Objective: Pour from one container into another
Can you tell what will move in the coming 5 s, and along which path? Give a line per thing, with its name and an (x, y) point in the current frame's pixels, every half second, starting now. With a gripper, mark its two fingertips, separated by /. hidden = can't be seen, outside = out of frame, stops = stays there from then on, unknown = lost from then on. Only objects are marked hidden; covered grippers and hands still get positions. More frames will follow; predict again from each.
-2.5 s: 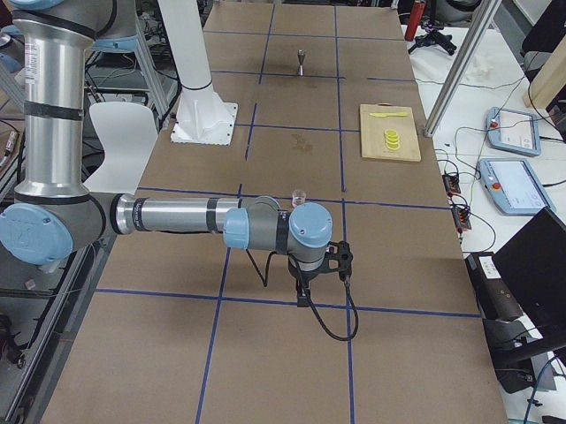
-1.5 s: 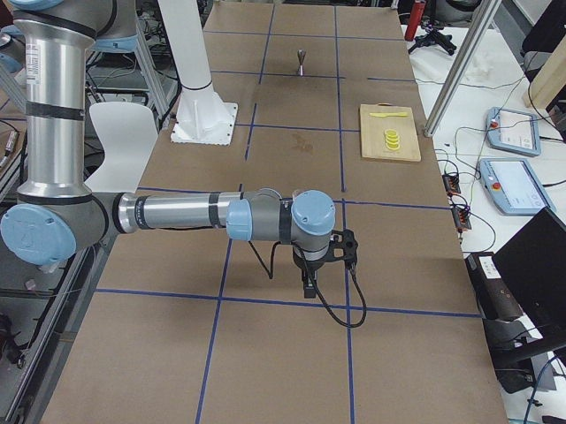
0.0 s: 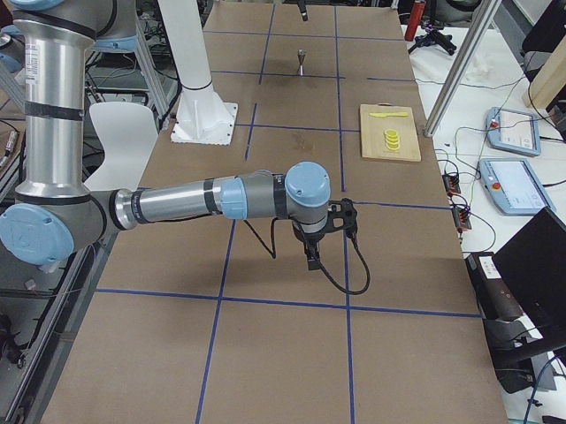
robot's left gripper: (301, 16)/(302, 23) (282, 43)/(286, 50) (269, 52)/(275, 60) (268, 56)/(274, 64) (271, 56)/(277, 64) (275, 56)/(280, 64) (279, 58)/(284, 66) (283, 60)/(288, 69) (290, 60)/(294, 68) (298, 57)/(303, 65) (300, 60)/(305, 68)
robot's right gripper: (308, 232)/(312, 263) (308, 231)/(313, 261) (309, 227)/(311, 257) (311, 201)/(309, 230) (302, 186)/(298, 212) (295, 177)/(291, 202) (289, 174)/(285, 197) (284, 172)/(280, 194) (281, 170)/(276, 191) stops

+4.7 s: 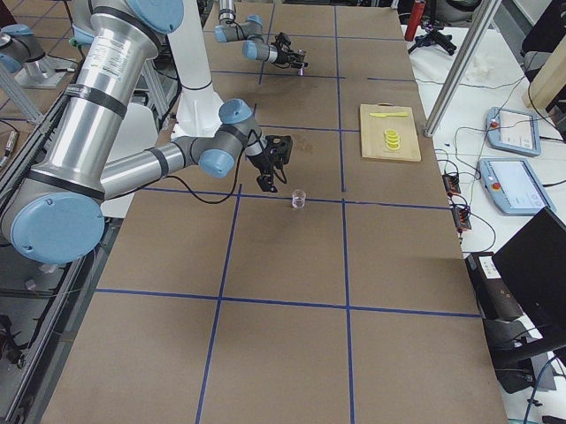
metal jigger: (302, 63) (302, 63) (302, 63) (302, 63) (302, 61) (306, 55) (313, 49) (316, 51) (319, 53) (320, 57) (320, 59)
robot's left gripper: (299, 58)/(305, 66) (300, 63)/(305, 70) (301, 63)/(305, 70) (302, 63)/(306, 69) (303, 63)/(305, 65) (308, 55)/(310, 57) (315, 51)/(317, 53) (321, 53)/(322, 55) (324, 54)/(325, 56) (325, 62)/(325, 65) (325, 65)/(325, 67)

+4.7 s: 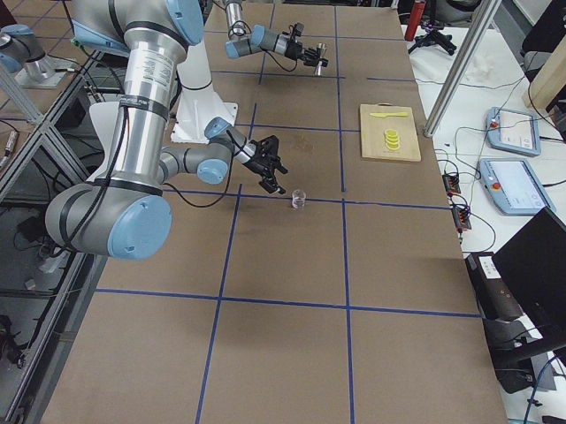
small clear glass cup: (299, 199) (299, 199) (299, 199) (299, 199) (299, 199) (299, 199) (299, 196) (302, 177) (304, 157) (307, 139) (310, 124)
metal jigger: (320, 59) (320, 59) (320, 59) (320, 59) (320, 59) (320, 59) (320, 60) (316, 64) (312, 68) (306, 76) (298, 88)
robot's left gripper: (325, 64)/(325, 66) (325, 64)/(325, 66) (325, 64)/(324, 66) (325, 63)/(324, 66) (325, 63)/(324, 65) (324, 63)/(324, 65) (324, 62)/(324, 65) (324, 62)/(324, 64) (320, 69)/(319, 72) (309, 83)/(307, 85) (299, 97)/(296, 99)
robot's right gripper: (286, 175)/(284, 193) (288, 182)/(286, 199) (292, 185)/(291, 202) (293, 192)/(291, 208) (299, 194)/(297, 210) (302, 192)/(300, 208) (304, 193)/(302, 207) (306, 188)/(305, 197) (307, 162)/(308, 170) (310, 132)/(314, 137) (312, 121)/(316, 125)

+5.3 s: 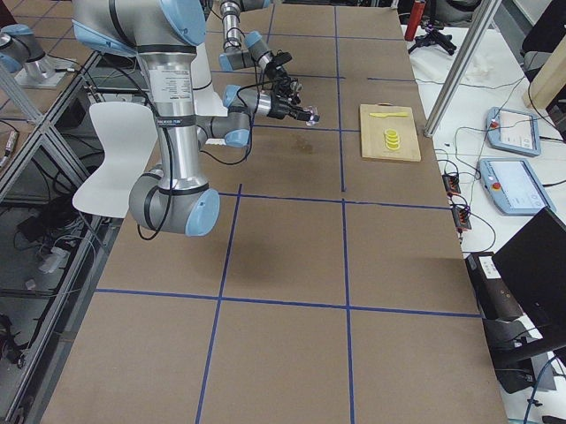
small clear glass cup: (311, 116) (313, 110) (314, 104) (315, 99) (315, 94) (315, 93) (315, 92) (315, 91) (314, 89) stops
metal jigger: (294, 95) (294, 98) (294, 101) (295, 104) (295, 107) stops
robot's left gripper: (298, 104)/(294, 106) (299, 107)/(295, 108) (301, 112)/(297, 114) (301, 113)/(297, 115) (301, 117)/(298, 119) stops
robot's right gripper: (315, 116)/(319, 119) (317, 105)/(321, 106) (317, 101)/(321, 100) (317, 101)/(322, 100) (317, 98)/(322, 95) (318, 96)/(323, 92) (317, 96)/(322, 91) (316, 95)/(321, 90) (315, 94)/(320, 88) (316, 91)/(320, 84) (316, 89)/(320, 81)

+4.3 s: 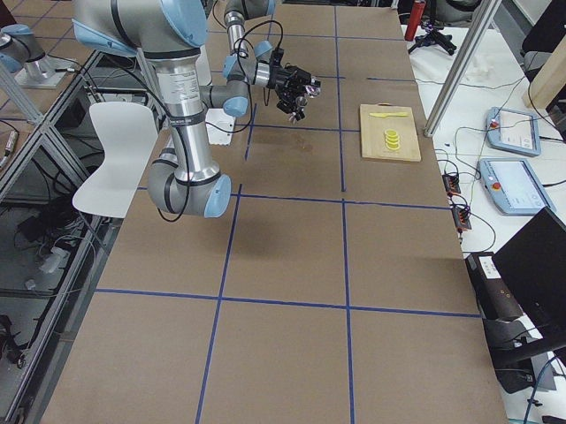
small clear glass cup: (313, 88) (313, 87) (312, 85) (312, 84) (312, 83) (312, 82) (312, 80) (312, 78) stops
robot's right gripper: (315, 92)/(320, 86) (316, 90)/(320, 82) (316, 88)/(320, 80) (316, 87)/(320, 78) (317, 87)/(320, 77) (317, 87)/(321, 77) (318, 85)/(321, 74) (318, 82)/(321, 71) (318, 81)/(321, 70) stops

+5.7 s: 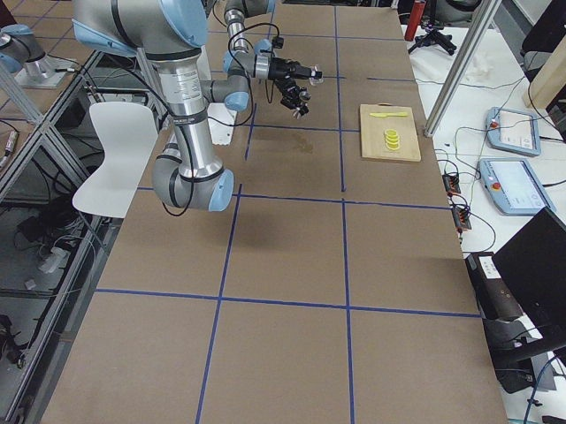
small clear glass cup: (316, 76) (318, 93) (320, 111) (321, 125) (319, 134) (320, 143) (318, 153) (310, 165) (307, 171) (305, 174) (304, 176)
metal jigger: (302, 105) (310, 95) (319, 85) (326, 74) (328, 61) (326, 53) (323, 47) (321, 45) (317, 48) (313, 55) (310, 59)
robot's left gripper: (306, 114)/(302, 116) (317, 101)/(314, 103) (325, 92)/(323, 94) (330, 81)/(329, 84) (329, 65)/(330, 68) (326, 56)/(328, 58) (324, 47)/(327, 49) (322, 45)/(325, 46) (315, 51)/(317, 53) (311, 59)/(313, 60) (308, 57)/(314, 61)
robot's right gripper: (319, 78)/(322, 76) (321, 83)/(324, 87) (324, 105)/(327, 111) (324, 124)/(325, 133) (325, 131)/(325, 140) (328, 140)/(327, 149) (326, 151)/(324, 161) (318, 163)/(316, 173) (313, 173)/(310, 182) stops

